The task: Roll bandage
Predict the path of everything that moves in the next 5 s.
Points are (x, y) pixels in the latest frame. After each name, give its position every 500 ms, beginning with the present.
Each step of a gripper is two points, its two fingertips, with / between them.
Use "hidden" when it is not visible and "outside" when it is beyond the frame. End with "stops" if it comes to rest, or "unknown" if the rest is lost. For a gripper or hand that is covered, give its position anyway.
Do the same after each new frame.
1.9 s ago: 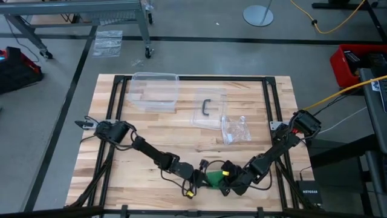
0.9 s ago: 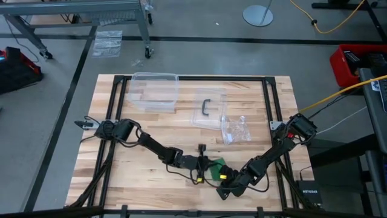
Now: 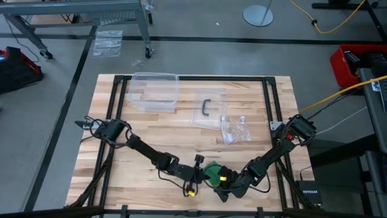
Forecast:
robot's left gripper: (210, 177)/(210, 177) (209, 173)/(209, 173) (206, 177)/(206, 177) (203, 182)/(203, 182) (199, 184)/(199, 184) (198, 188)/(198, 188) (196, 190)/(196, 190) (202, 194)/(202, 194) (203, 190)/(203, 193) (206, 187)/(205, 193) (206, 191)/(205, 197)
robot's right gripper: (214, 190)/(214, 190) (212, 187)/(212, 187) (214, 179)/(214, 179) (216, 173)/(216, 173) (220, 169)/(221, 169) (219, 161)/(219, 161) (217, 154)/(217, 154) (218, 157)/(218, 157) (218, 158)/(218, 158) (216, 169)/(216, 169) (213, 177)/(213, 177)

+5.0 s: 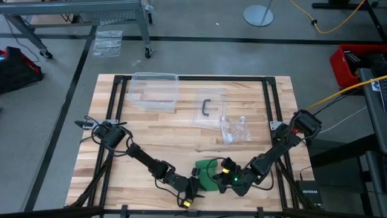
green bandage: (207, 175) (207, 175) (208, 176) (208, 179) (209, 181) (209, 182) (208, 184) (207, 185) stops
robot's left gripper: (206, 191)/(205, 197) (208, 169)/(207, 174) (208, 161)/(208, 167) (209, 163)/(208, 168) (207, 164)/(207, 170) (205, 165)/(205, 171) (204, 169)/(203, 174) (202, 173)/(201, 178) (200, 181)/(199, 186) (197, 184)/(195, 189) (196, 186)/(195, 191)
robot's right gripper: (213, 177)/(213, 177) (209, 184)/(209, 184) (209, 190)/(209, 190) (210, 189)/(210, 189) (212, 194)/(212, 193) (212, 194)/(212, 194) (211, 193)/(211, 193) (209, 196)/(209, 196) (206, 192)/(207, 192) (206, 187)/(206, 187) (209, 180)/(209, 180)

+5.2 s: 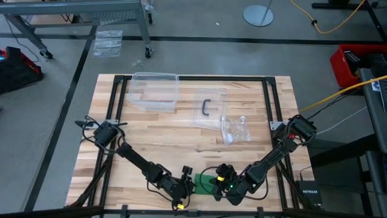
green bandage: (205, 185) (205, 185) (205, 185) (205, 186) (203, 187) (202, 189) (201, 186) (202, 183) (203, 181) (204, 176) (205, 170)
robot's left gripper: (196, 187)/(195, 192) (199, 186)/(198, 192) (204, 176)/(203, 181) (202, 181)/(201, 186) (199, 189)/(198, 195) (198, 193)/(196, 198) (198, 181)/(197, 187) (199, 178)/(198, 183) (197, 177)/(197, 182) (200, 166)/(200, 171) (196, 145)/(198, 149)
robot's right gripper: (210, 181)/(210, 181) (210, 181)/(210, 181) (209, 183)/(209, 183) (208, 186)/(208, 185) (207, 183)/(207, 182) (205, 175)/(205, 175) (202, 169)/(202, 169) (199, 167)/(201, 164) (207, 155)/(209, 151) (210, 151)/(212, 147) (217, 161)/(218, 157)

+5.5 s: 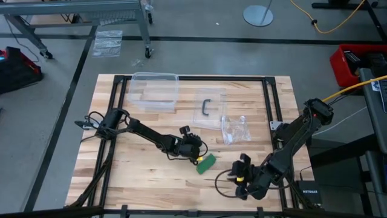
robot's left gripper: (198, 137)/(200, 142) (206, 139)/(207, 144) (205, 133)/(206, 138) (202, 131)/(202, 136) (202, 130)/(202, 135) stops
robot's right gripper: (227, 179)/(228, 175) (225, 184)/(226, 180) (224, 179)/(226, 175) (238, 171)/(240, 168) (236, 151)/(239, 149) (239, 149)/(241, 146) (238, 143)/(240, 141) (238, 142)/(240, 140) (239, 139)/(239, 139) (242, 135)/(242, 135) (248, 142)/(251, 139)

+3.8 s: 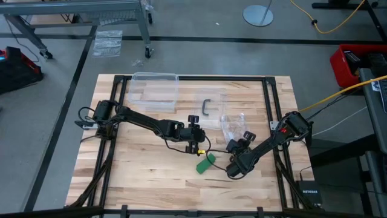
robot's left gripper: (202, 130)/(202, 135) (202, 130)/(202, 135) (203, 128)/(202, 133) (214, 128)/(212, 133) (221, 130)/(218, 133) (222, 130)/(219, 133) (222, 135)/(220, 138) (219, 137)/(218, 140) stops
robot's right gripper: (239, 140)/(240, 139) (241, 136)/(241, 136) (246, 138)/(247, 137) (254, 149)/(256, 145) (262, 159)/(265, 157) (250, 163)/(253, 161) (258, 147)/(262, 146) (257, 144)/(262, 143) (264, 139)/(268, 139) (257, 131)/(261, 131) (248, 124)/(252, 124)

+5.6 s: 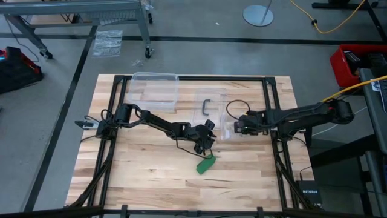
clear plastic bag: (235, 127) (232, 126) (231, 125) (230, 125) (230, 125) (228, 125) (227, 125) (226, 126) (221, 128) (216, 130) (212, 131)
robot's left gripper: (216, 138)/(215, 140) (216, 136)/(215, 139) (215, 124)/(215, 127) (217, 124)/(217, 127) (217, 124)/(218, 127) (214, 126)/(215, 129) (214, 132)/(215, 137) (216, 122)/(218, 127) (213, 129)/(213, 129) (212, 135)/(212, 135) (200, 142)/(200, 142)
robot's right gripper: (242, 132)/(246, 132) (239, 132)/(242, 133) (239, 132)/(242, 133) (237, 131)/(240, 132) (236, 131)/(239, 131) (232, 131)/(235, 132) (231, 132)/(234, 132) (230, 132)/(232, 132) (227, 131)/(230, 131) (222, 135)/(225, 134) (224, 131)/(224, 130)

